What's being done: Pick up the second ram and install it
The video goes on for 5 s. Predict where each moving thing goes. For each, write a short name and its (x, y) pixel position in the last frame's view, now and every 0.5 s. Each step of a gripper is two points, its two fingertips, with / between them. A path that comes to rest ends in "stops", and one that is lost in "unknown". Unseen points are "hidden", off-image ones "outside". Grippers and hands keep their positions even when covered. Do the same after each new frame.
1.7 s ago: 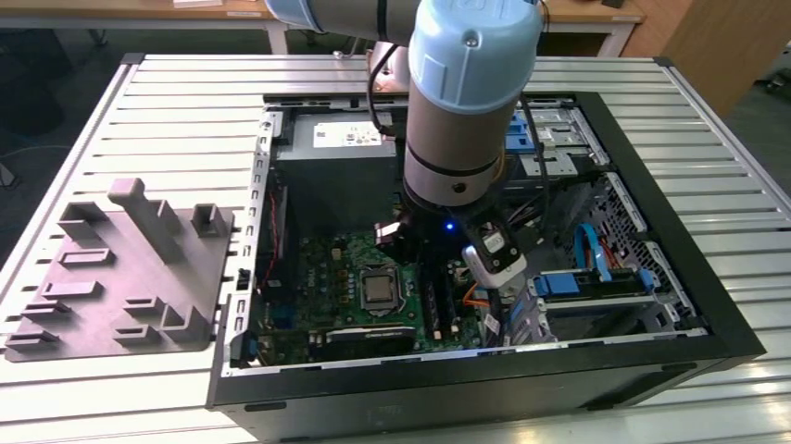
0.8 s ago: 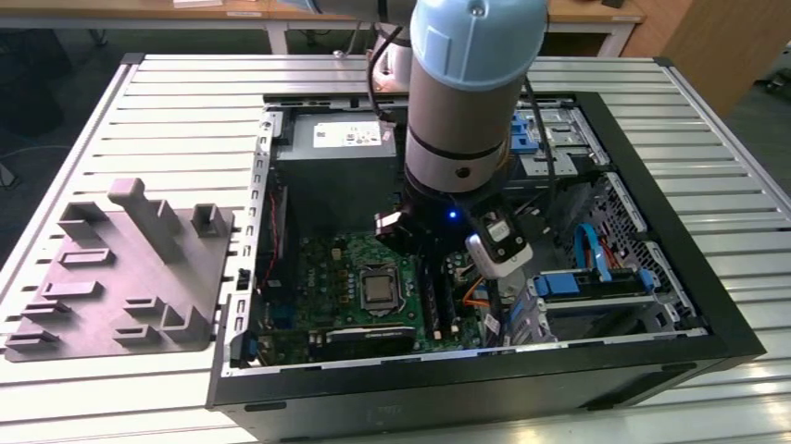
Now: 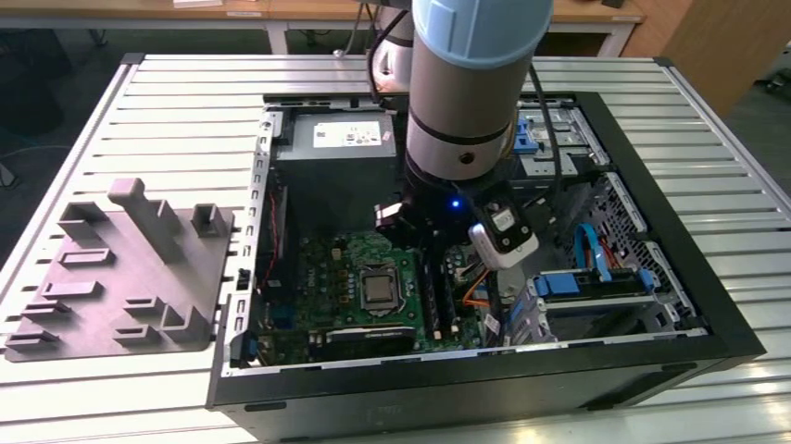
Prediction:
gripper: (442, 263)/(429, 264) (442, 262)/(429, 263) (442, 262)/(429, 263) (442, 262)/(430, 263) (436, 263)/(435, 263) (436, 263)/(436, 263) (435, 259)/(435, 259) (434, 252)/(434, 252) (433, 246)/(433, 246) stops

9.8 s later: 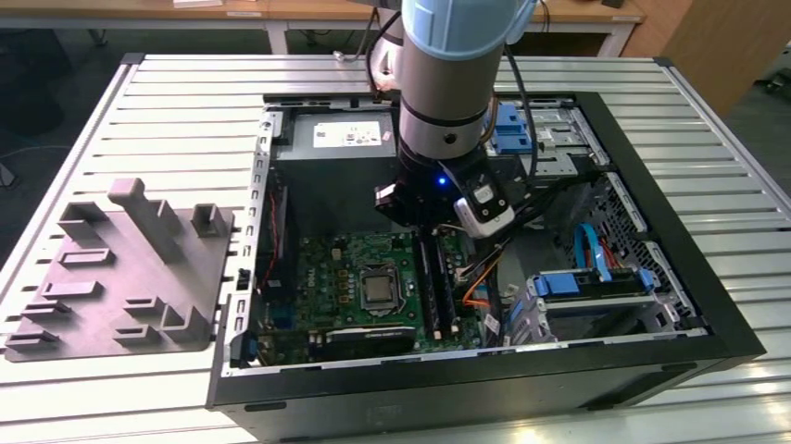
gripper: (428, 242)/(428, 242) (428, 242)/(428, 242) (428, 243)/(428, 243) (429, 239)/(428, 239) (429, 235)/(429, 235) (429, 237)/(429, 237) (431, 243)/(431, 243) (432, 252)/(432, 252) (434, 260)/(433, 260) (435, 269)/(435, 269) (436, 276)/(436, 276)

